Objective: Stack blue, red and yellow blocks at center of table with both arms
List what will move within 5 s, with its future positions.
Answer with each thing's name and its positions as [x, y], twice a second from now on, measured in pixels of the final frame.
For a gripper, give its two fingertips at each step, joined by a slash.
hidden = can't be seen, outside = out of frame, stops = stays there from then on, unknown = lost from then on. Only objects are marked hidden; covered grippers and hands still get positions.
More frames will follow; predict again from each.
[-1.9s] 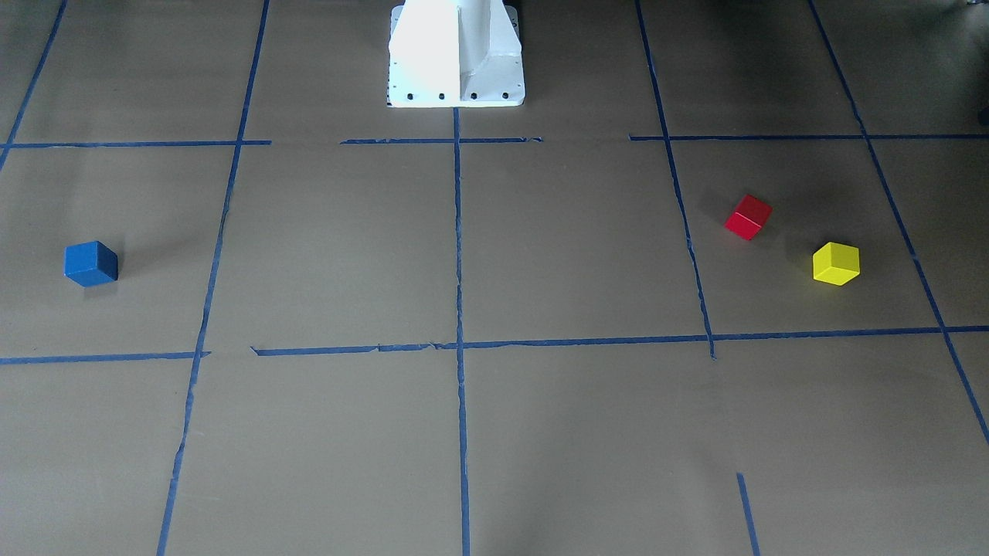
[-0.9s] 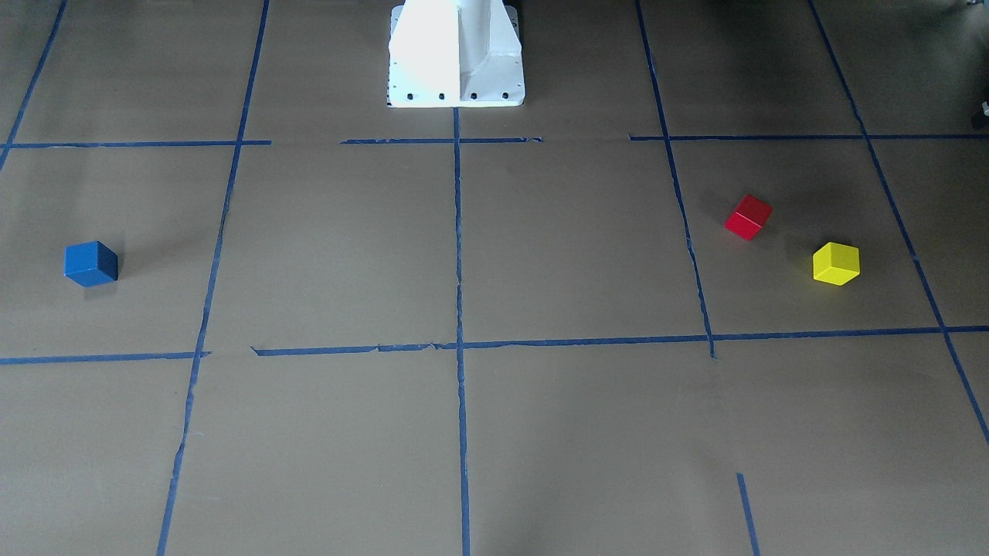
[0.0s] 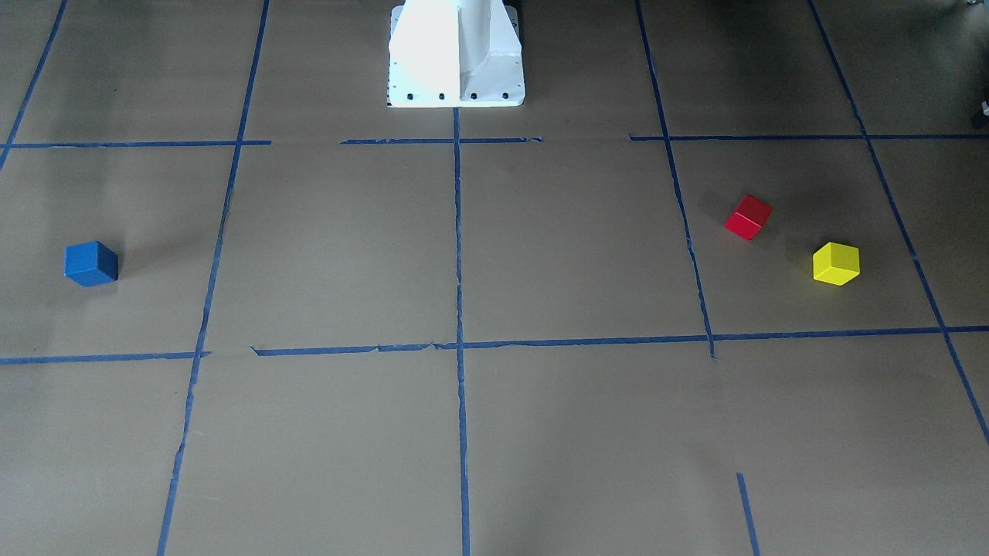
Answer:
blue block: [91, 264] [91, 264] [91, 264] [96, 265] [112, 267] [129, 270] [232, 266] [347, 261] [447, 255] [453, 248] [456, 244]
robot's right gripper: outside [64, 219]/[3, 234] [105, 235]/[48, 250] [117, 244]/[61, 257] [121, 256]/[74, 267] [144, 262]/[111, 271] [294, 247]/[263, 253] [420, 252]/[389, 253] [463, 250]/[433, 249] [471, 240]/[441, 240] [472, 240]/[436, 240]

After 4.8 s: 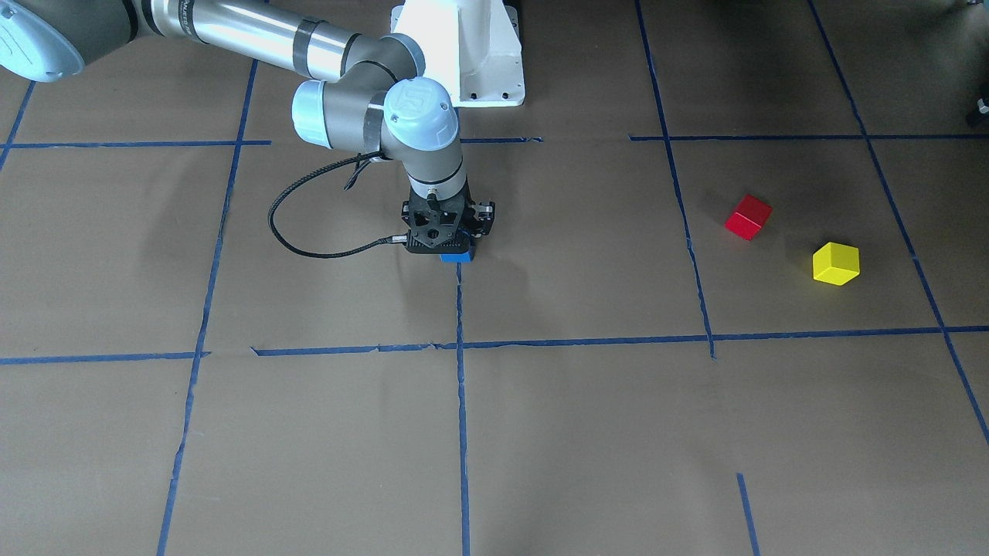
red block: [748, 218] [748, 218] [748, 218] [748, 218] [748, 218] [748, 218] [748, 218] [705, 214] [655, 210] [600, 208] [507, 215]
robot's left gripper: outside/[969, 123] outside/[965, 122] [950, 161]/[902, 139] [867, 189]/[818, 169] [784, 223]/[738, 195] [766, 233]/[723, 204] [767, 232]/[724, 205] [760, 228]/[726, 206] [723, 213]/[696, 202] [607, 207]/[576, 201] [491, 204]/[458, 202]
robot's right gripper: [470, 239]/[440, 239] [482, 233]/[430, 234] [432, 211]/[375, 212] [355, 208]/[298, 209] [336, 206]/[278, 207] [333, 207]/[275, 207] [333, 208]/[275, 208] [333, 208]/[275, 208] [330, 209]/[272, 209] [282, 208]/[222, 207] [216, 208]/[154, 207]

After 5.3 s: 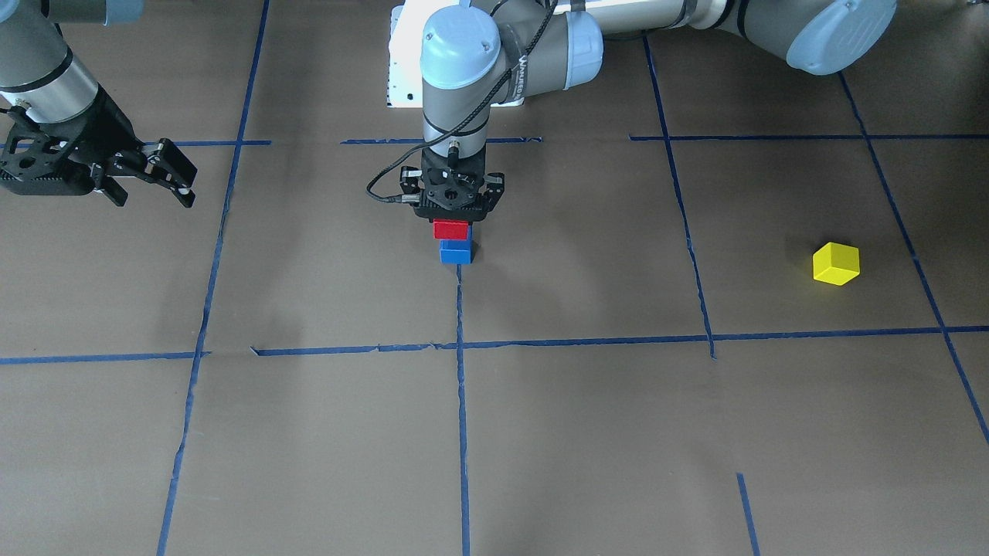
robot's left gripper: [467, 221]/[434, 219] [467, 228]/[434, 226] [469, 231]/[437, 229] [470, 234]/[437, 232] [471, 233]/[437, 231] [477, 231]/[423, 226] [492, 221]/[433, 212] [635, 236]/[575, 217] [851, 263]/[788, 238] [912, 261]/[855, 240] [874, 259]/[824, 243]
robot's right gripper: [190, 203]/[127, 203] [187, 201]/[124, 201] [187, 202]/[124, 202] [187, 202]/[125, 202] [188, 203]/[125, 202] [189, 203]/[126, 202] [189, 202]/[126, 202] [178, 203]/[115, 203] [101, 217]/[35, 218] [54, 219]/outside [68, 228]/[4, 231]

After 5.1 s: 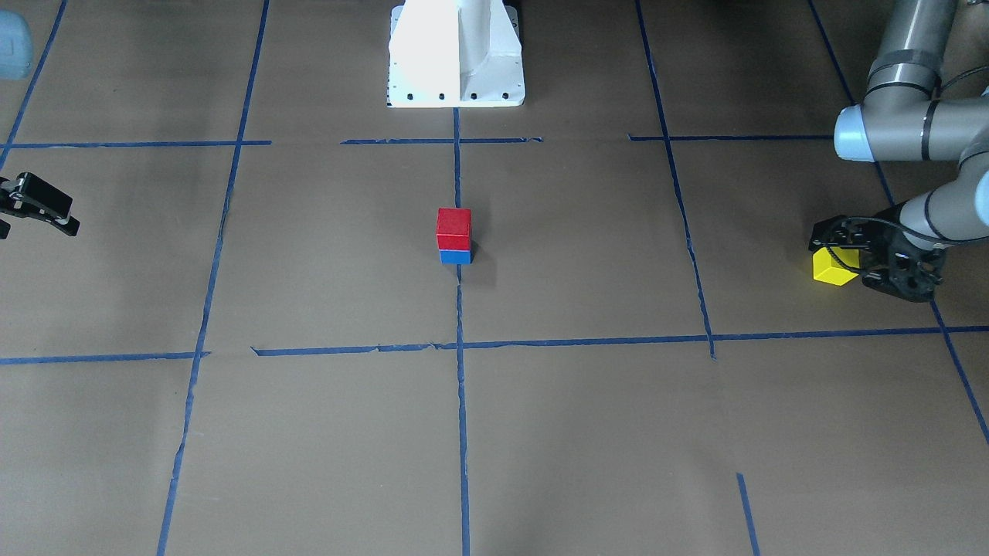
yellow block: [836, 264] [836, 264] [802, 262] [747, 258] [600, 223] [476, 194] [460, 200] [452, 203] stops
robot's left gripper: [862, 262]/[813, 246] [860, 273]/[810, 258] [848, 276]/[818, 268] [769, 266]/[735, 260] [568, 210]/[534, 207] [490, 201]/[456, 200] [477, 210]/[443, 208] [468, 212]/[435, 210] stops

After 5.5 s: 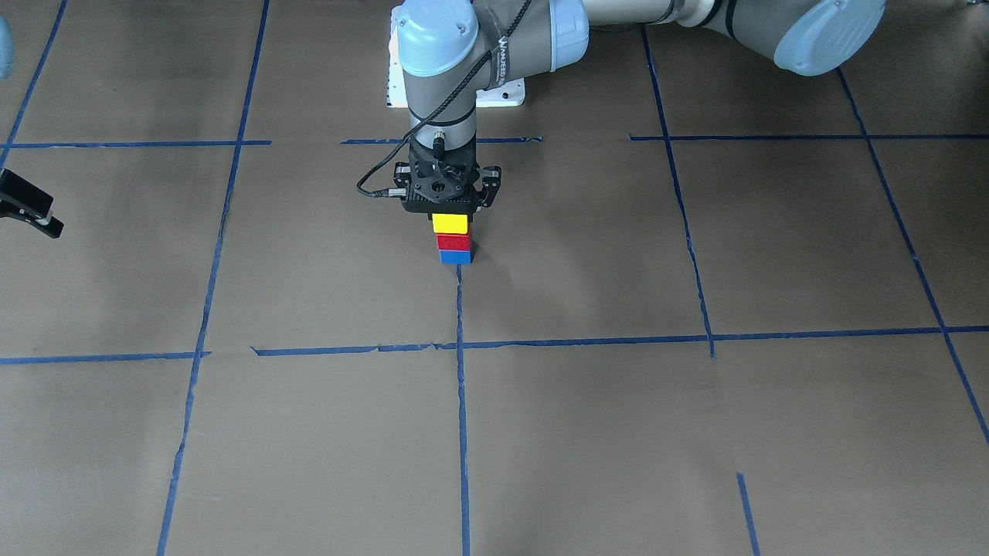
robot's left gripper: [467, 219]/[433, 217] [476, 220]/[427, 218] [478, 215]/[419, 212] [559, 190]/[496, 181] [757, 193]/[695, 175] [983, 176]/[917, 156] outside outside outside stops
robot's right gripper: [58, 233]/outside [58, 233]/outside [59, 233]/outside outside outside outside outside outside outside stops

